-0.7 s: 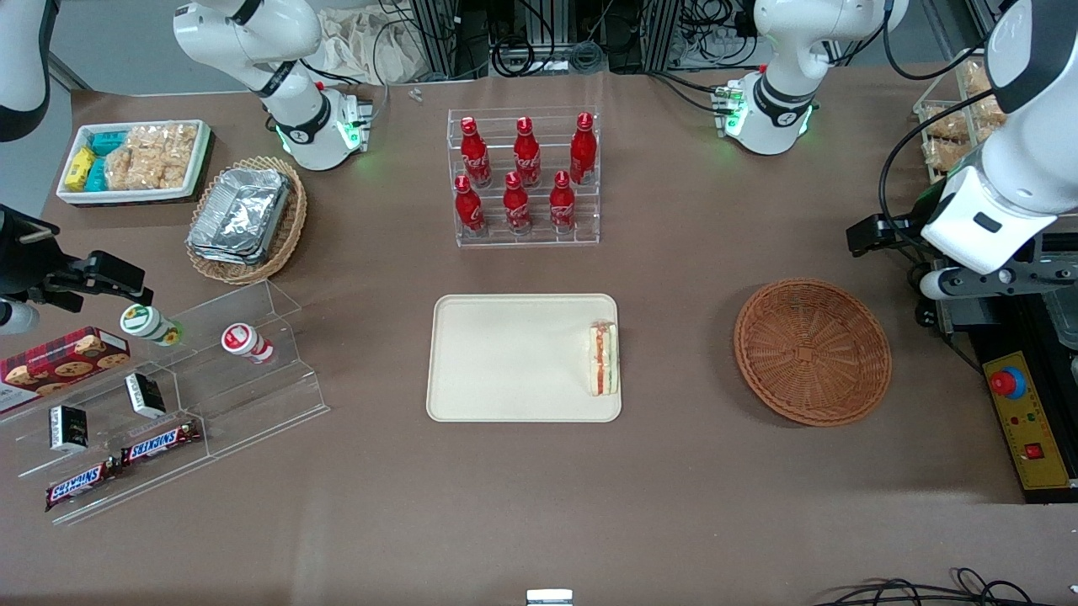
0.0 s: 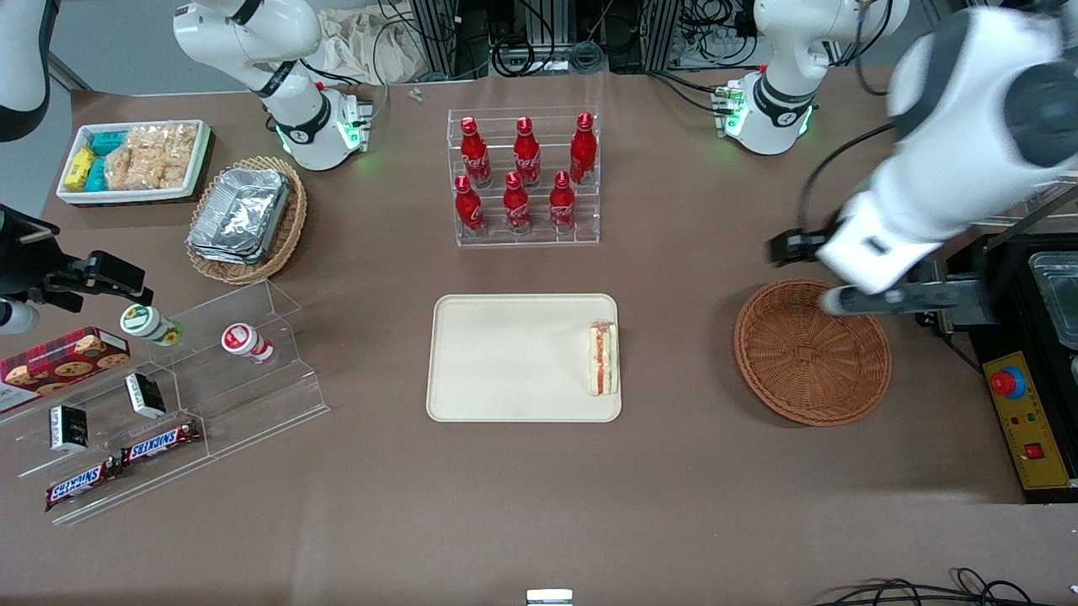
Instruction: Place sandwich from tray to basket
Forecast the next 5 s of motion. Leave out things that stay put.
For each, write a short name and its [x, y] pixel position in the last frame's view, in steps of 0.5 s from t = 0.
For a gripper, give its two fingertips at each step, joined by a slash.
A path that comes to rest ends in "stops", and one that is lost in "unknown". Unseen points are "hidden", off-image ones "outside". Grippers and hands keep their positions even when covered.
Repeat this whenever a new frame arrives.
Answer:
wrapped triangular sandwich: [601, 359] [601, 359] [601, 359] [601, 359] [616, 357] [701, 341] [800, 328] [815, 344] [812, 355] stops
gripper: [776, 273]/[840, 269] [617, 316]/[672, 311] [581, 343]/[627, 337] [583, 352]/[624, 347] [595, 356]/[612, 353] [689, 317]/[704, 310] [811, 326]/[823, 315] [819, 345]/[827, 334] [810, 354]/[817, 346] [843, 351]/[873, 320] [873, 306]/[928, 286]

